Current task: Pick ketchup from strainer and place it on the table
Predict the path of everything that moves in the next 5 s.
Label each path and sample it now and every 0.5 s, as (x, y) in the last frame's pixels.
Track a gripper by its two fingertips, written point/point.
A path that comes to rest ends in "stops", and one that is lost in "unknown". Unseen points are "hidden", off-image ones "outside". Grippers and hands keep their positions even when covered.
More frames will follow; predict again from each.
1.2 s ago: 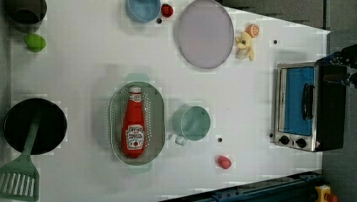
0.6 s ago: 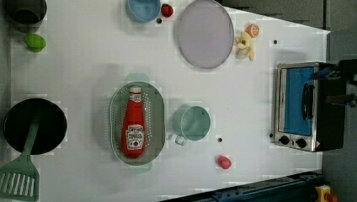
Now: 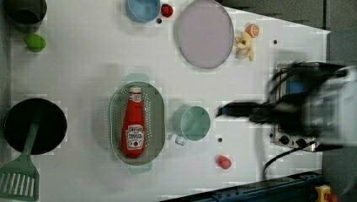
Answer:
red ketchup bottle: (134, 123) (134, 123) (134, 123) (134, 122) (133, 121) (138, 119) (149, 116) (173, 95) (224, 64) (275, 57) (281, 82)
black robot gripper: (218, 112)/(250, 118) (146, 152)/(181, 151) (129, 146)/(158, 145) (124, 143)/(149, 142) (122, 138)/(144, 138) (126, 136)/(147, 136) (136, 135)/(158, 136) (157, 115)/(182, 119) (208, 81)/(230, 88) (261, 67)/(279, 76) (270, 89)/(286, 97)

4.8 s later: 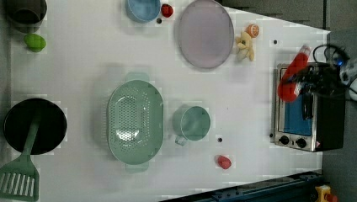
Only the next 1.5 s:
red ketchup bottle: (293, 76) (262, 92) (242, 93) (227, 93)
black robot gripper: (282, 82)/(298, 90) (252, 98)/(267, 106) (247, 92)/(264, 100) (245, 83)/(264, 92)

